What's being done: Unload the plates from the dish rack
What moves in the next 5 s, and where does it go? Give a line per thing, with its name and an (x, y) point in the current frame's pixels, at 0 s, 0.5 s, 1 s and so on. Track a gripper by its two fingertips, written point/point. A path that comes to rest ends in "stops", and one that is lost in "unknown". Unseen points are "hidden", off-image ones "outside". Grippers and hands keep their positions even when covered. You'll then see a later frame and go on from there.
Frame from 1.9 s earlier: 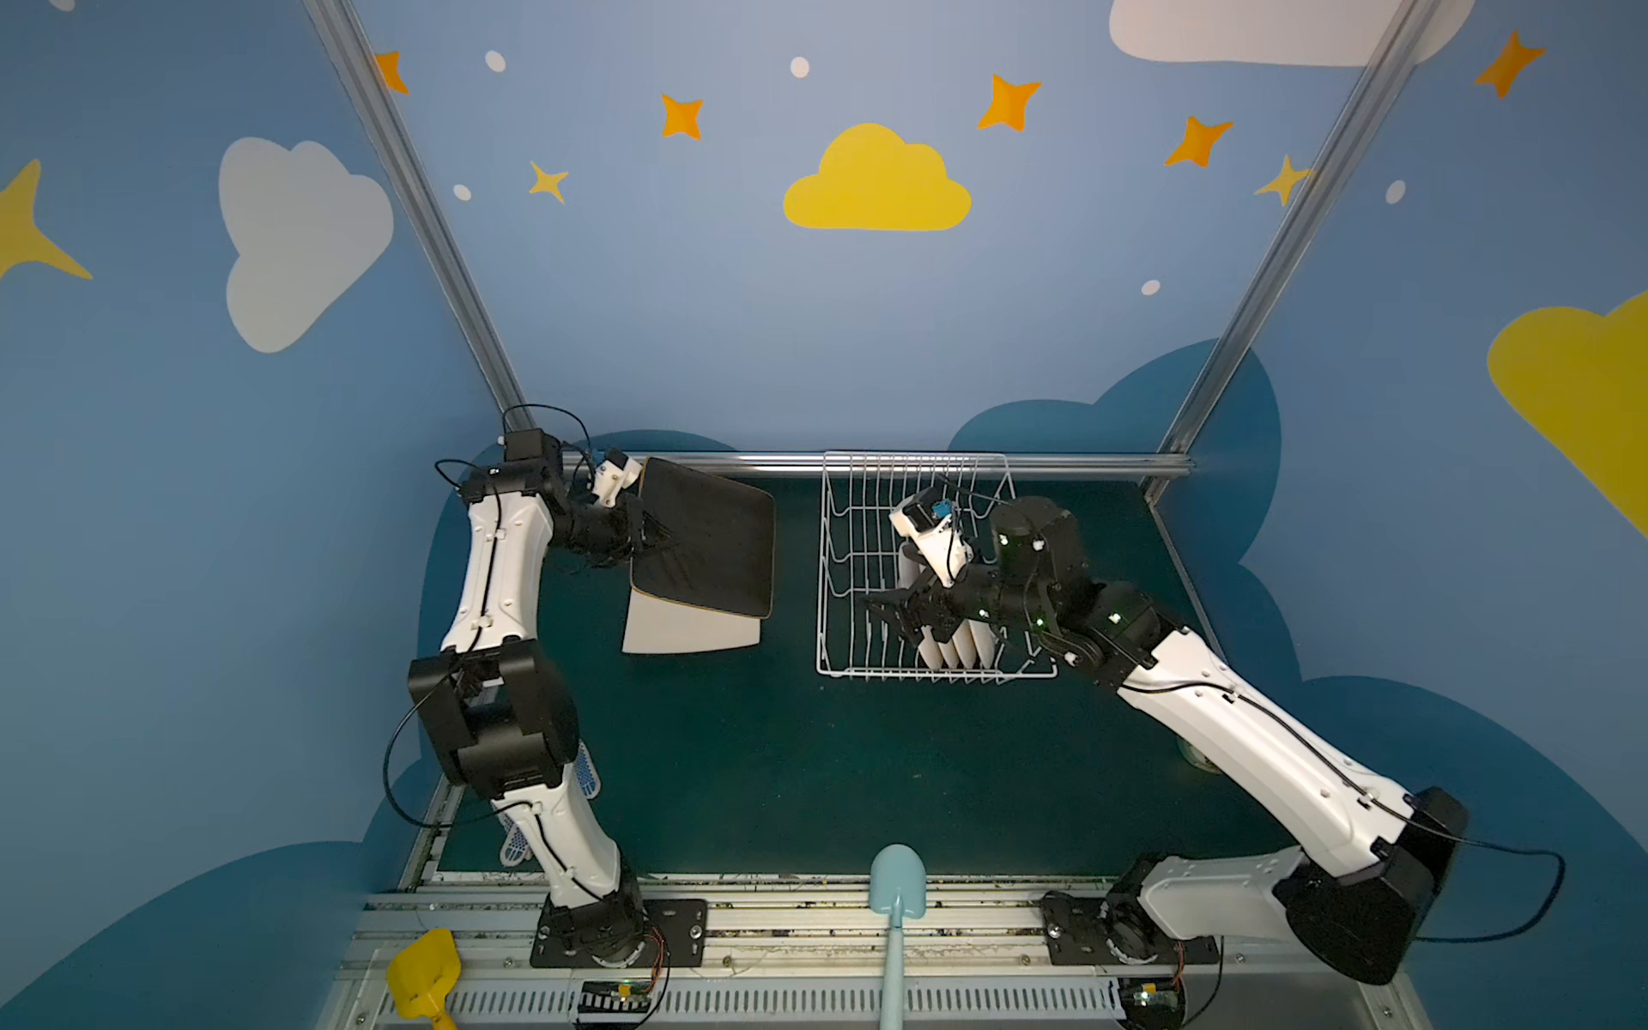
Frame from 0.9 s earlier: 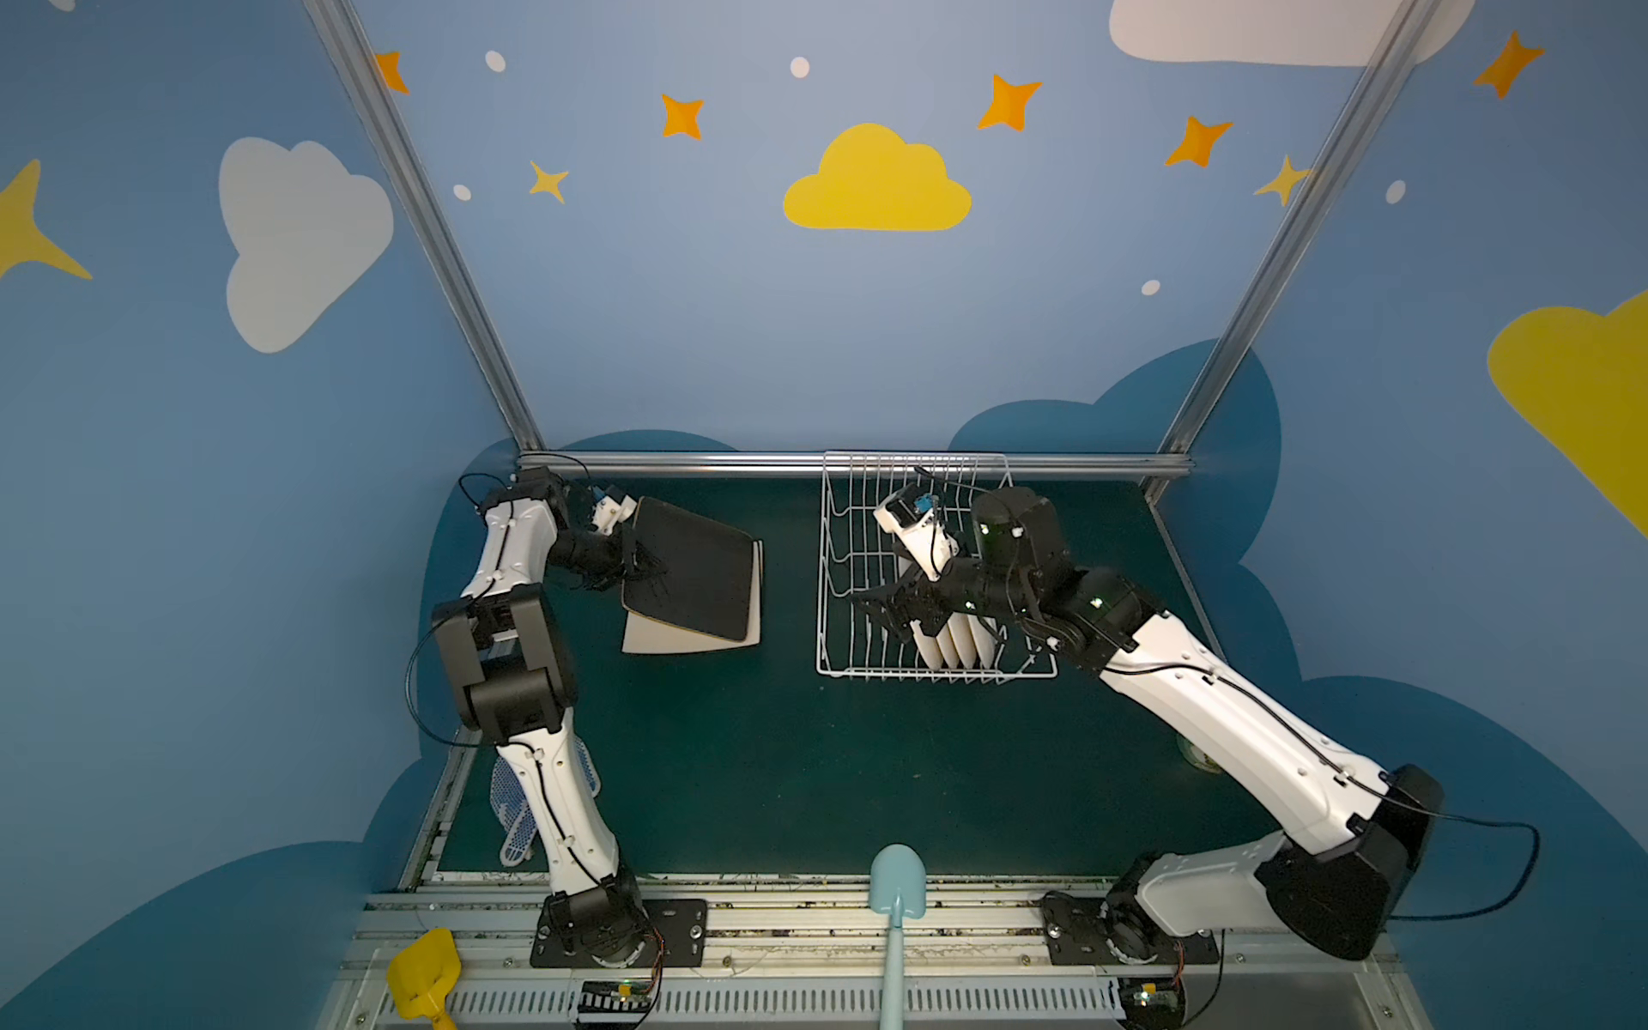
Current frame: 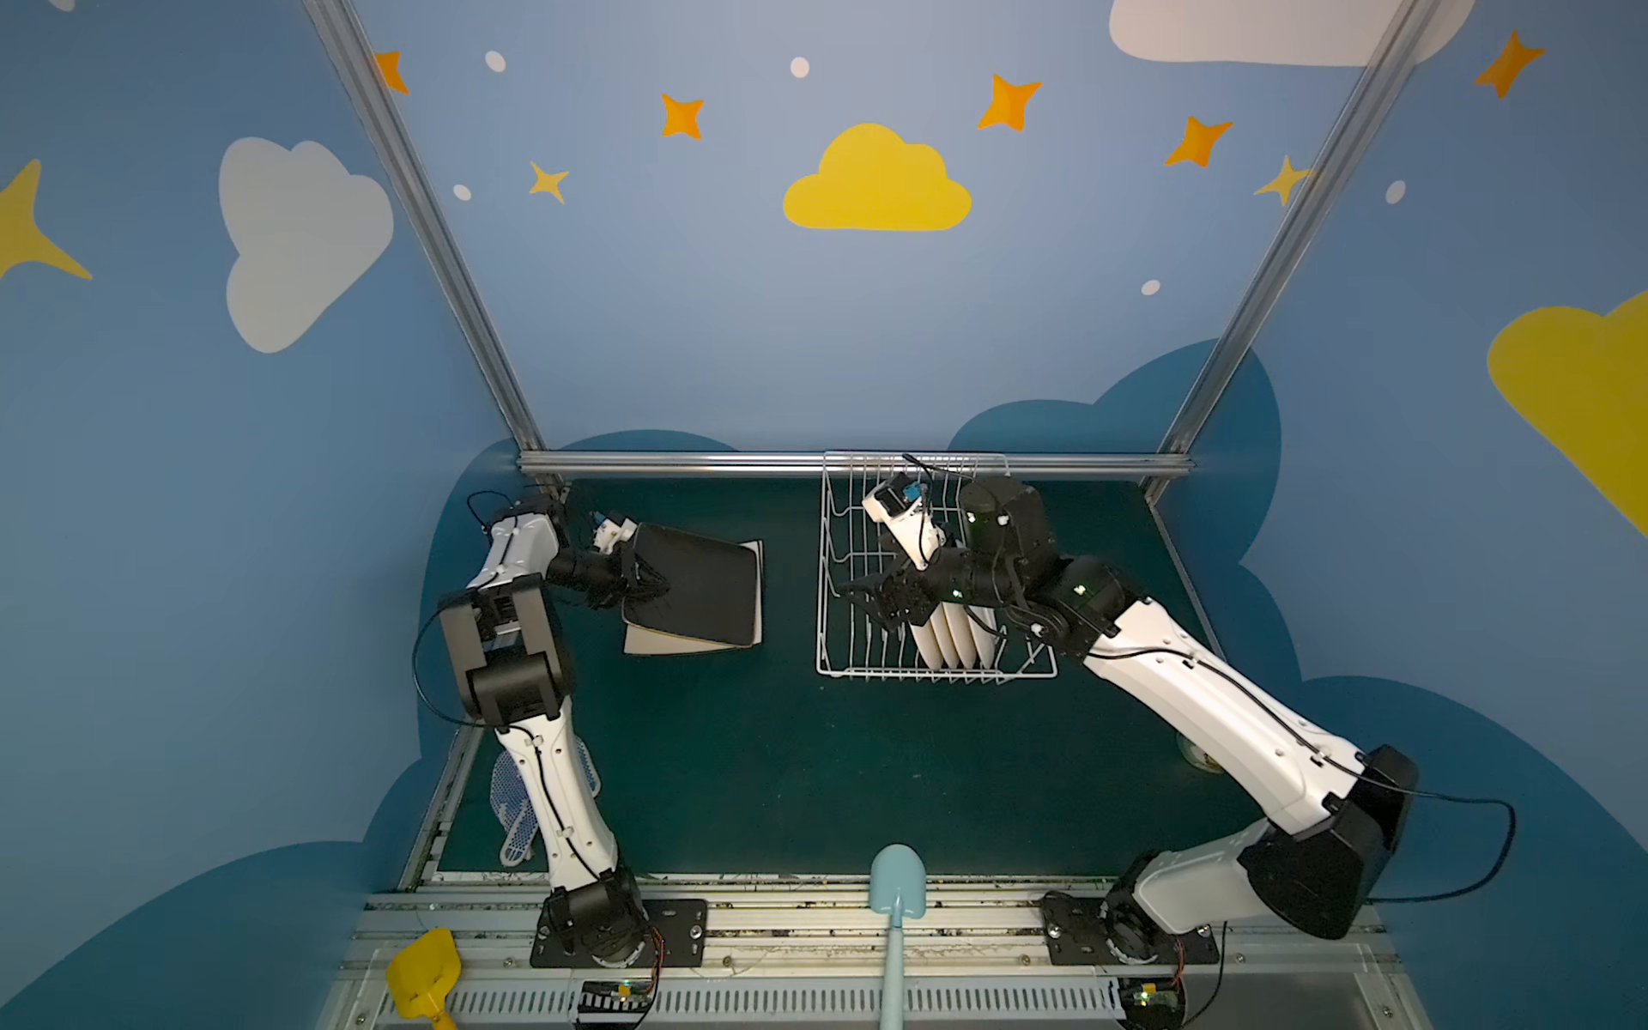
robot's left gripper: (662, 591)/(668, 585) (645, 595)/(662, 579) (628, 599)/(655, 576) (622, 601)/(655, 572) (597, 545)/(637, 517) (599, 477)/(649, 458) (679, 478)/(732, 468) (786, 509)/(837, 503) (838, 538)/(882, 530) (882, 571)/(907, 564) (891, 591)/(909, 585)
robot's right gripper: (841, 589)/(878, 545) (841, 590)/(878, 545) (840, 590)/(877, 546) (840, 590)/(877, 547) (852, 587)/(893, 545) (878, 578)/(928, 542) (919, 580)/(976, 553) (956, 591)/(1017, 566) (975, 618)/(1034, 594) stops

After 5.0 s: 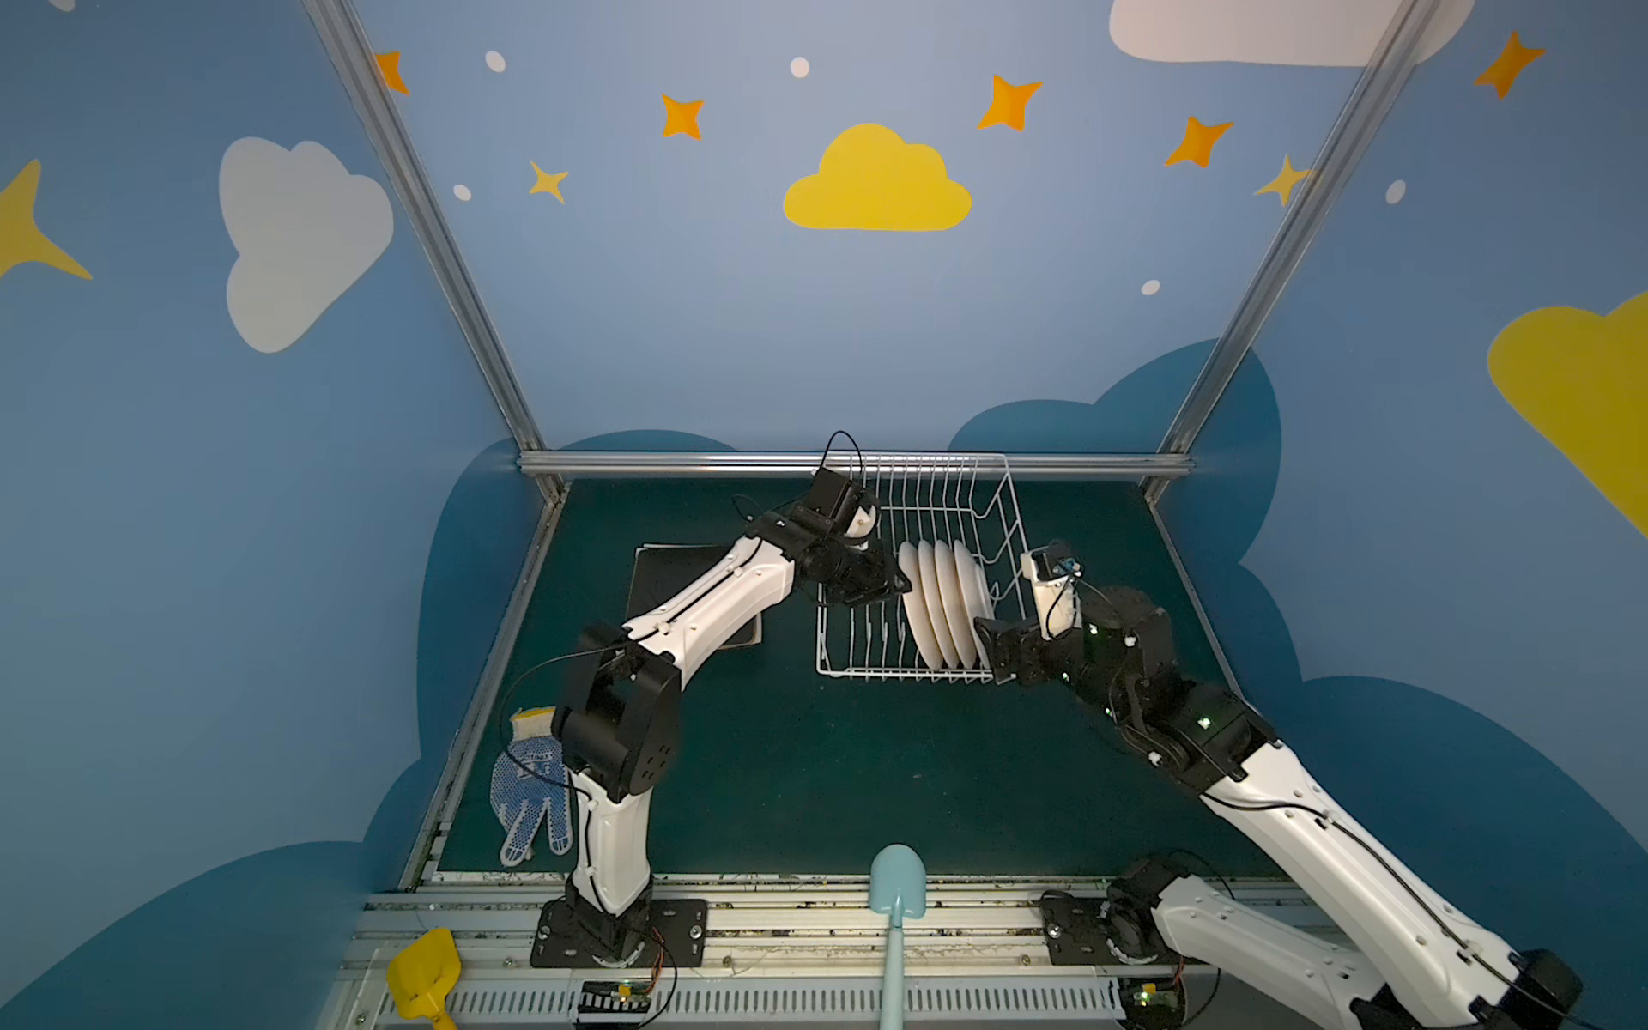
white round patterned plate: (917, 605) (917, 605) (917, 605) (917, 605) (919, 603) (919, 603) (915, 597) (912, 592) (898, 585) (880, 582) (847, 542)
robot's left gripper: (891, 591)/(909, 585) (902, 589)/(919, 584) (911, 594)/(929, 589) (920, 603)/(937, 598) (930, 599)/(935, 597) (931, 596)/(935, 594) (928, 580)/(933, 578) (916, 583)/(920, 581) (902, 577)/(906, 575) (884, 579)/(888, 577) (853, 555)/(858, 555)
robot's right gripper: (981, 619)/(1040, 599) (981, 615)/(1041, 596) (981, 613)/(1041, 595) (982, 614)/(1041, 595) (983, 613)/(1043, 595) (984, 613)/(1044, 594) (984, 613)/(1044, 594) (983, 611)/(1043, 593) (977, 610)/(1036, 593) (970, 603)/(1029, 586) (976, 569)/(1030, 570)

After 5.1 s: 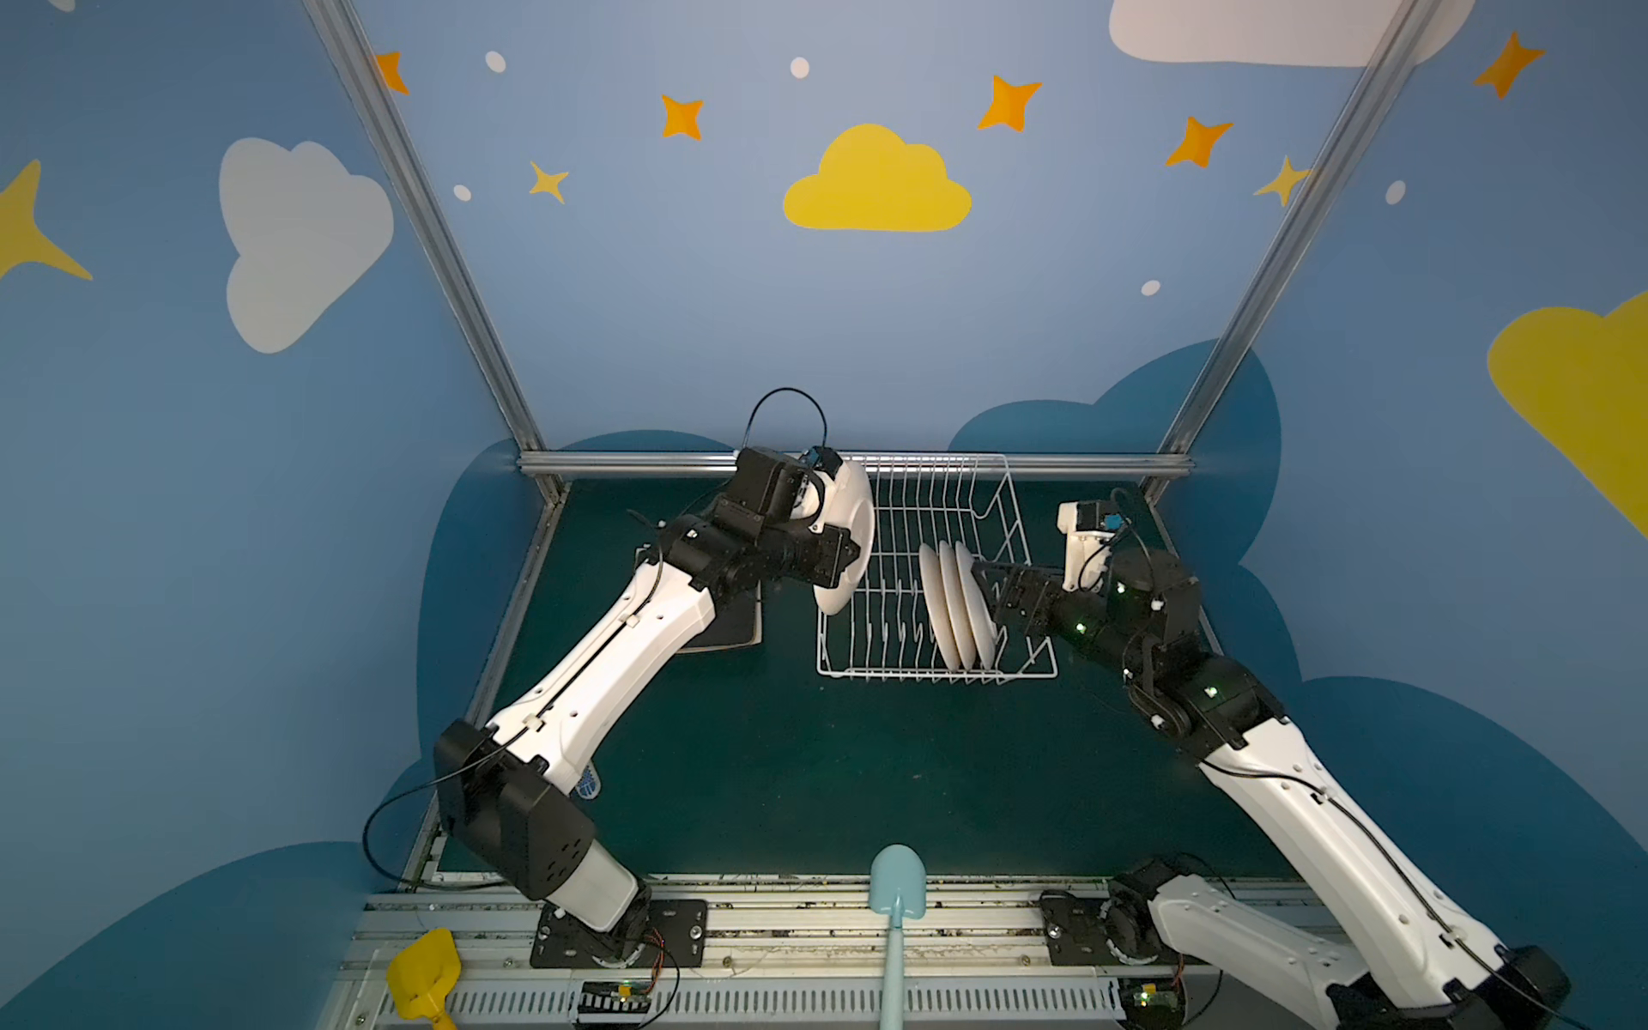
white round patterned plate: (842, 536) (844, 531) (848, 534) (854, 539) (859, 545) (863, 548) (864, 548) (865, 548) (870, 541) (909, 520) (923, 523)
robot's left gripper: (847, 547)/(852, 548) (815, 537)/(819, 541) (831, 562)/(833, 567) (847, 561)/(848, 566) (852, 572)/(854, 577) (850, 573)/(851, 577) (854, 574)/(855, 578) (854, 571)/(855, 580) (845, 541)/(861, 599) (823, 523)/(862, 584) (748, 488)/(816, 525)
robot's right gripper: (979, 564)/(1030, 567) (973, 516)/(1006, 539) (943, 498)/(965, 525) (902, 524)/(924, 544) (902, 543)/(916, 553) (903, 549)/(911, 555) (892, 550)/(904, 559) (895, 549)/(900, 553) (900, 541)/(903, 544) (939, 520)/(942, 523) (956, 523)/(959, 526)

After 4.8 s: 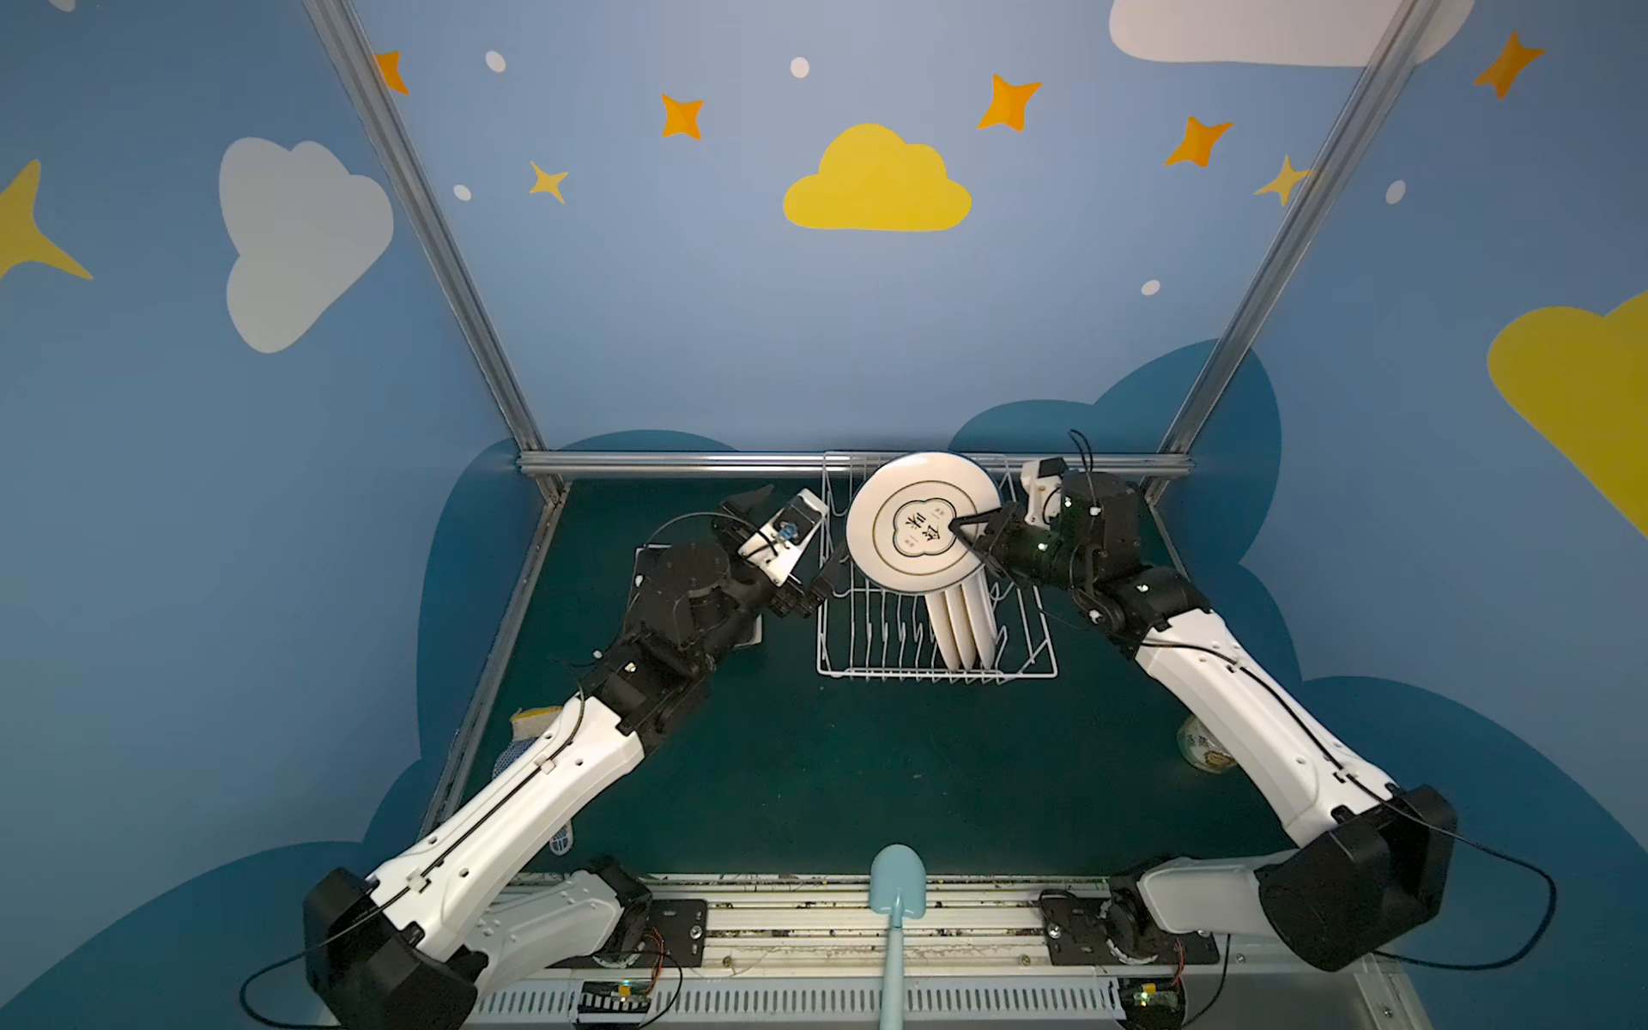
white round patterned plate: (924, 523) (921, 525) (909, 533) (896, 538) (891, 533) (889, 531) (876, 533) (848, 554) (815, 641) (794, 722) (795, 749)
robot's left gripper: (771, 489)/(836, 540) (752, 502)/(803, 499) (825, 540)/(846, 514) (848, 544)/(861, 525) (859, 542)/(863, 534) (859, 539)/(860, 537) (849, 540)/(850, 538) (808, 547)/(810, 546) (773, 647)/(775, 645) (754, 745)/(757, 743) (764, 764)/(766, 762)
robot's right gripper: (954, 523)/(957, 526) (953, 525)/(956, 528) (940, 531)/(943, 534) (926, 535)/(928, 537) (919, 532)/(921, 534) (917, 526)/(922, 534) (921, 522)/(950, 539) (946, 557)/(985, 532) (943, 625)/(979, 579) (936, 661)/(966, 608) (933, 661)/(964, 609)

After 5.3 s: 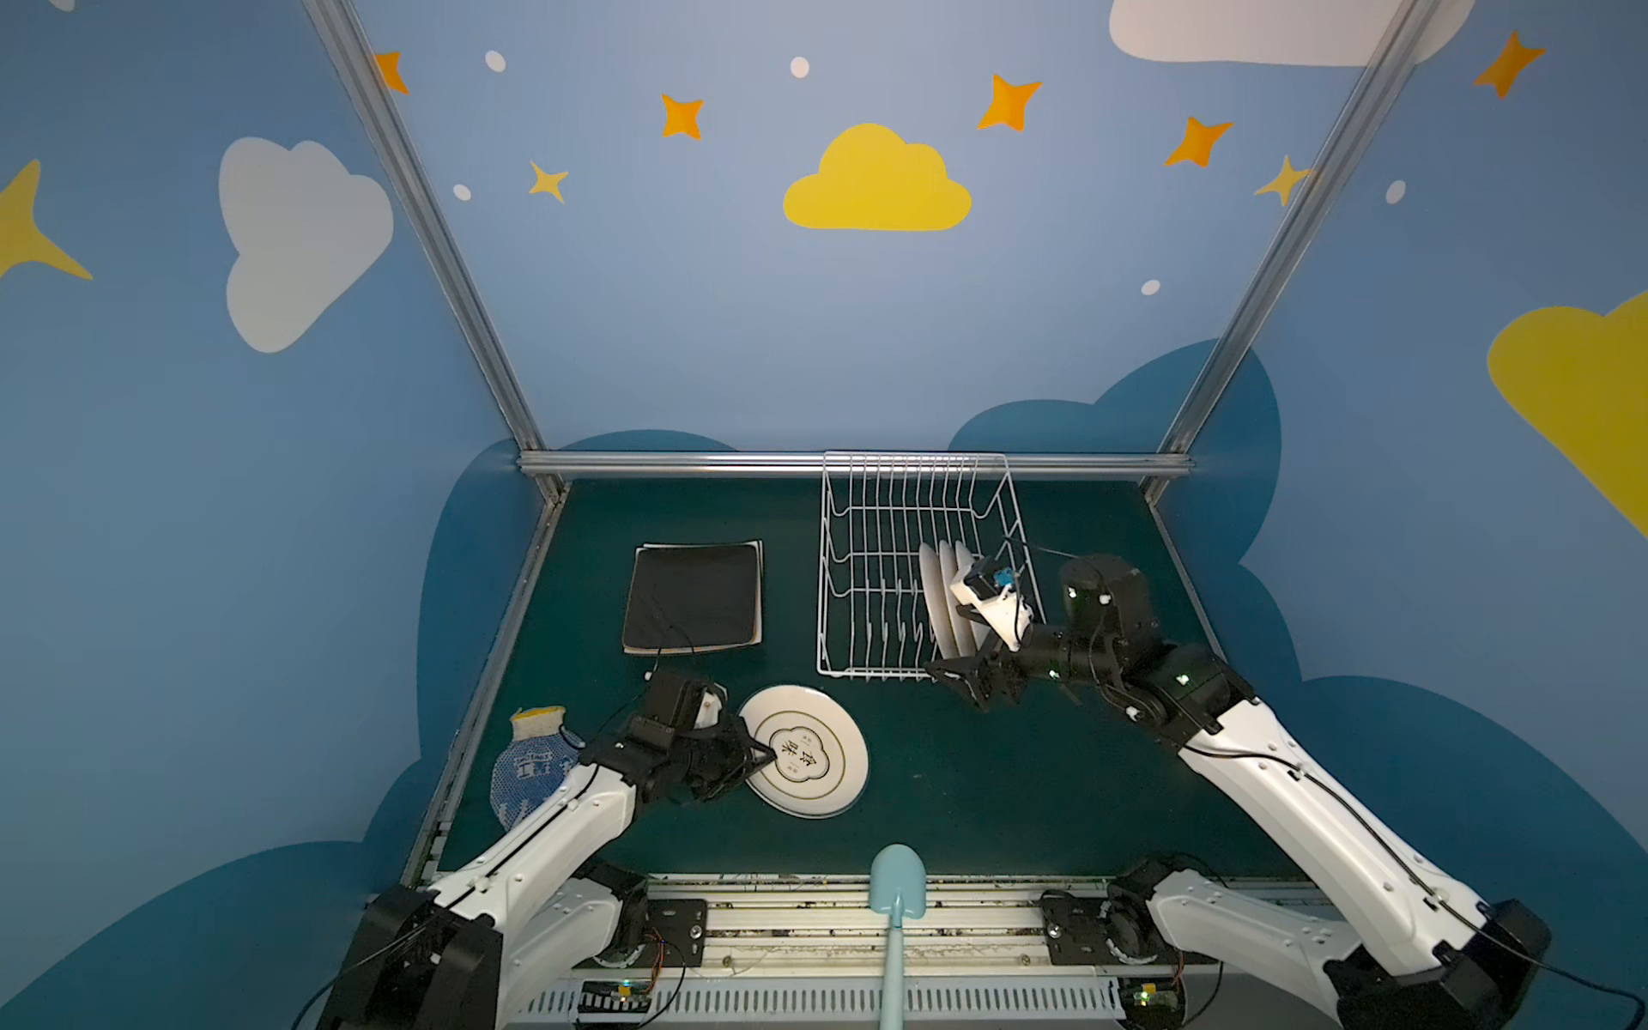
robot's left gripper: (770, 760)/(773, 758) (769, 774)/(779, 765) (756, 783)/(793, 752) (753, 780)/(798, 745) (753, 777)/(802, 745) (722, 793)/(777, 761) (693, 680)/(754, 655) (755, 600)/(814, 582) (852, 594)/(897, 580) (900, 581)/(929, 571) (917, 582)/(938, 575)
robot's right gripper: (928, 666)/(958, 614) (927, 674)/(955, 622) (926, 672)/(955, 620) (926, 670)/(956, 617) (932, 668)/(962, 615) (931, 666)/(962, 612) (949, 634)/(994, 589) (977, 621)/(1032, 590) (990, 638)/(1047, 614) (998, 640)/(1056, 618) (1005, 638)/(1065, 616)

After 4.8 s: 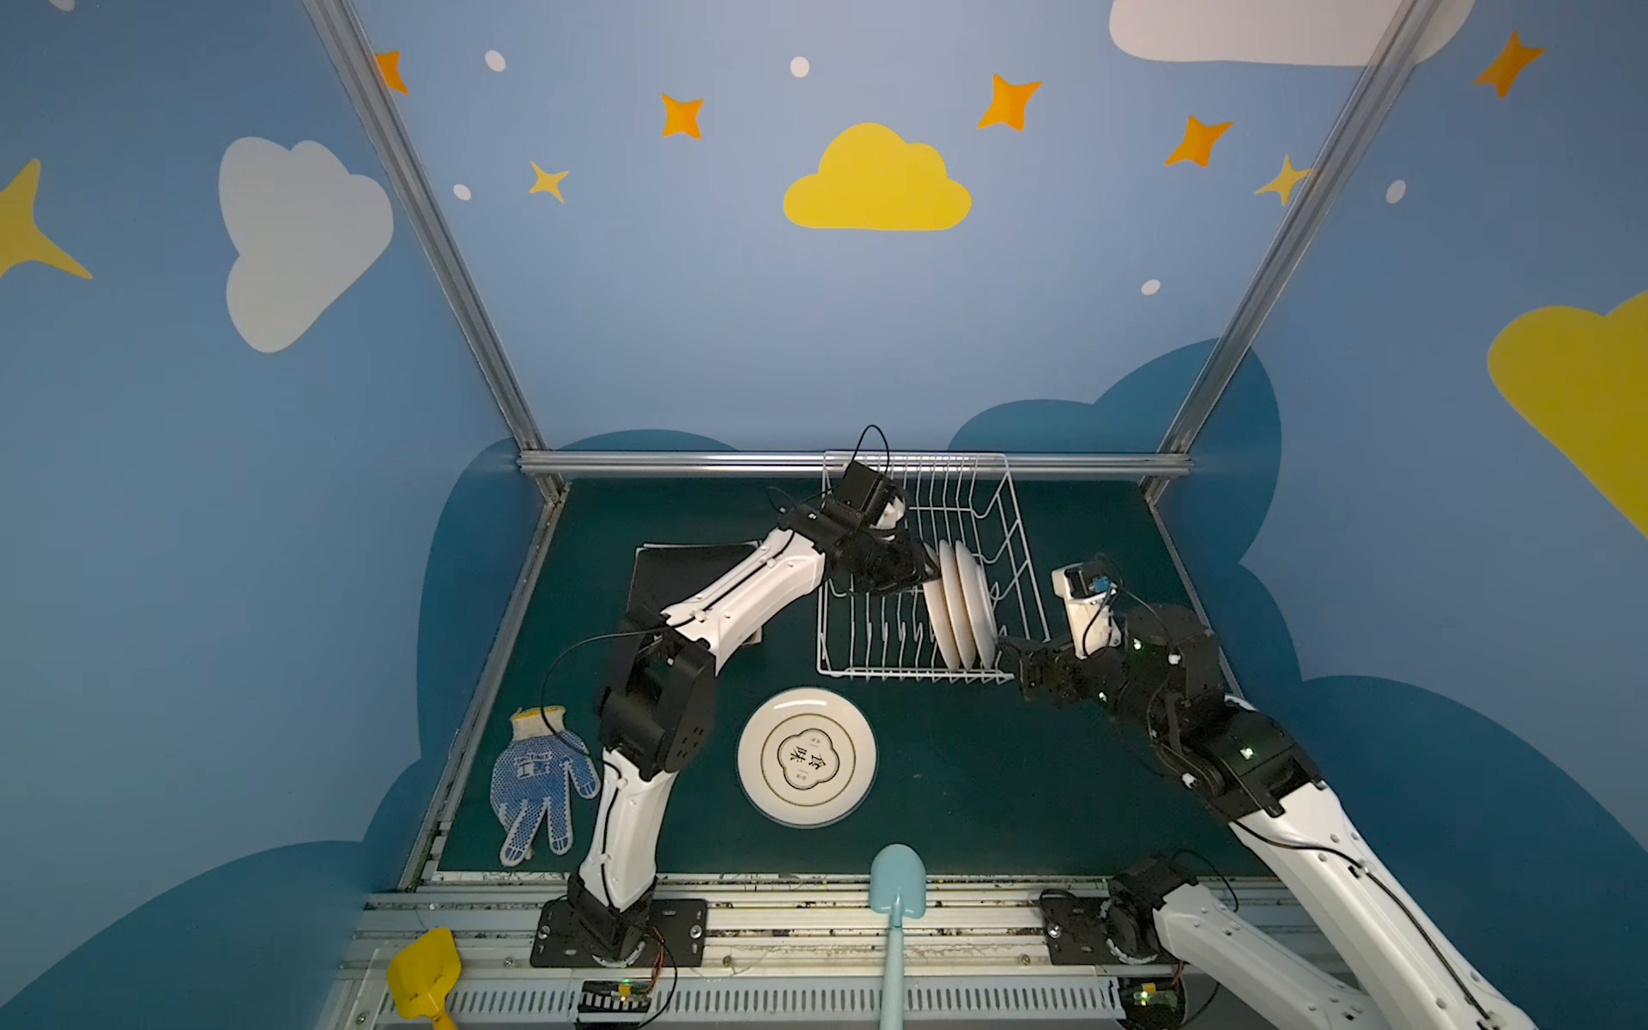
white round patterned plate: (937, 605) (937, 605) (937, 605) (937, 605) (937, 595) (932, 599) (900, 591) (872, 565) (840, 537) (830, 554) (824, 564)
robot's left gripper: (912, 581)/(937, 572) (928, 583)/(949, 576) (937, 593)/(950, 589) (946, 592)/(949, 591) (945, 581)/(949, 580) (939, 584)/(942, 583) (905, 575)/(908, 574) (875, 550)/(878, 549) (832, 540)/(835, 541) (808, 567)/(811, 570) (817, 597)/(819, 601)
robot's right gripper: (1005, 638)/(1064, 617) (1001, 635)/(1060, 614) (999, 631)/(1057, 610) (997, 628)/(1055, 607) (996, 626)/(1054, 607) (994, 623)/(1052, 603) (990, 621)/(1047, 601) (994, 594)/(1053, 574) (977, 558)/(1029, 551) (945, 528)/(982, 533) (906, 530)/(938, 540)

